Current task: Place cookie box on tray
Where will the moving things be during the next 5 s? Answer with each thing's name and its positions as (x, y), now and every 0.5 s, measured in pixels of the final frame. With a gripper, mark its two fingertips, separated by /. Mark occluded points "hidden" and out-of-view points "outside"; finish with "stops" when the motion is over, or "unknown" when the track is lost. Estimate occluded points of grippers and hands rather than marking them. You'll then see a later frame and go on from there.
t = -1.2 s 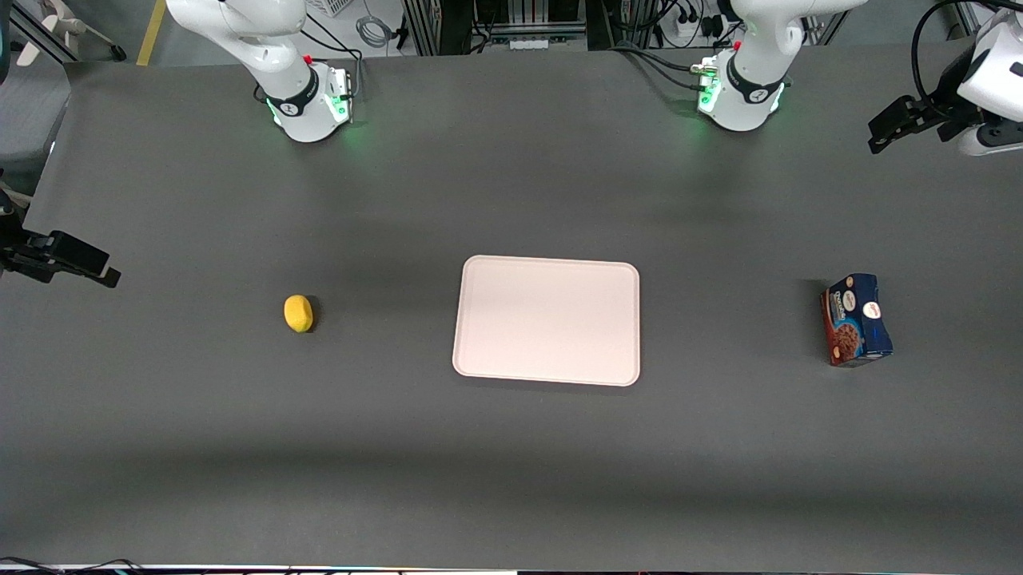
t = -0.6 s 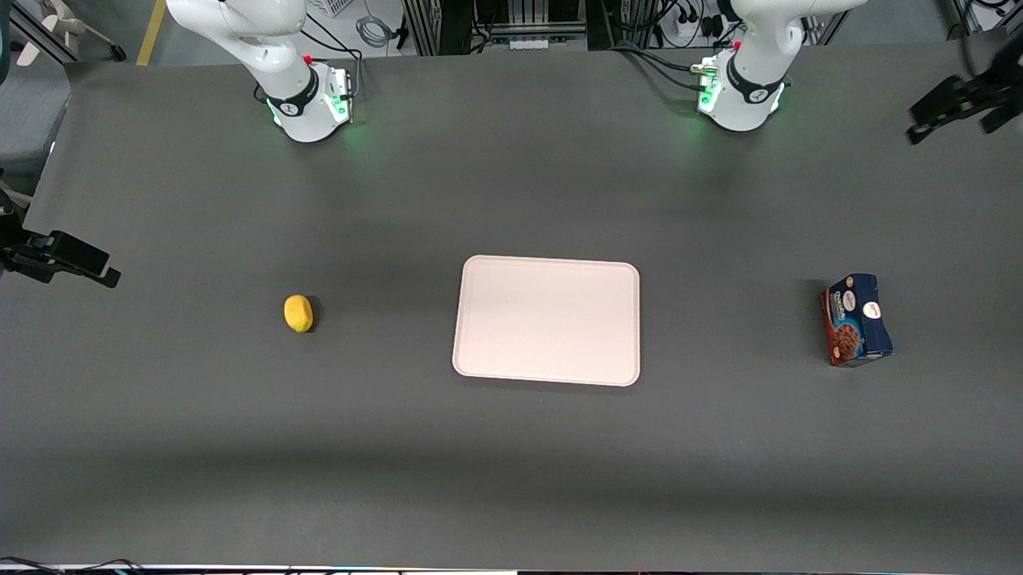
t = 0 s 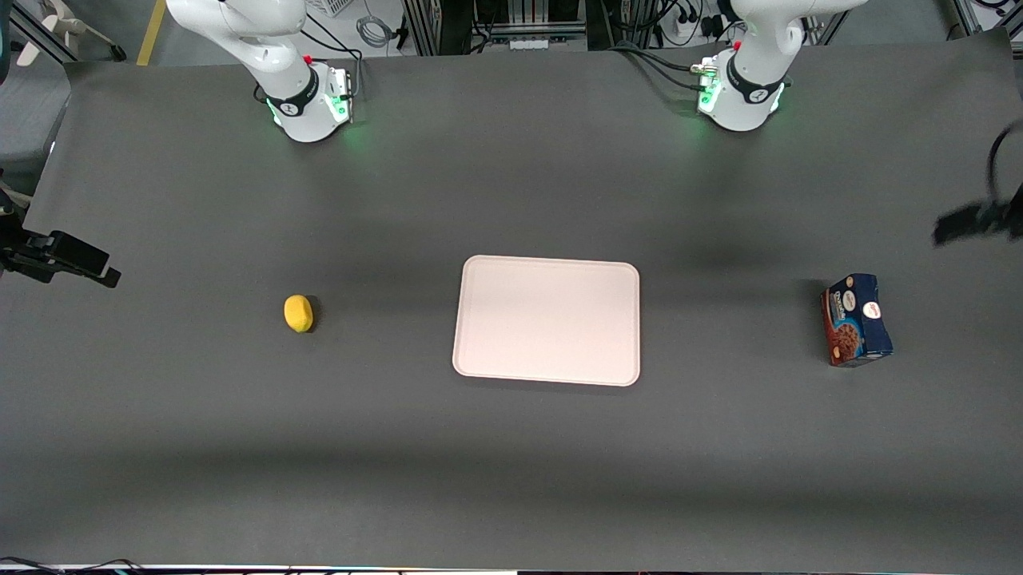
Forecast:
blue cookie box: (857, 319) (857, 319) (857, 319) (859, 320) (881, 302) (800, 290) (656, 298) (624, 322) stops
right gripper: (935, 241)/(940, 224) (875, 303)/(892, 298) (853, 315)/(878, 312) (849, 316)/(872, 313) (875, 296)/(895, 292) (792, 284)/(813, 282) (641, 294)/(666, 294) (611, 318)/(638, 318) (615, 316)/(648, 316) (707, 279)/(731, 277) (895, 177)/(889, 156)

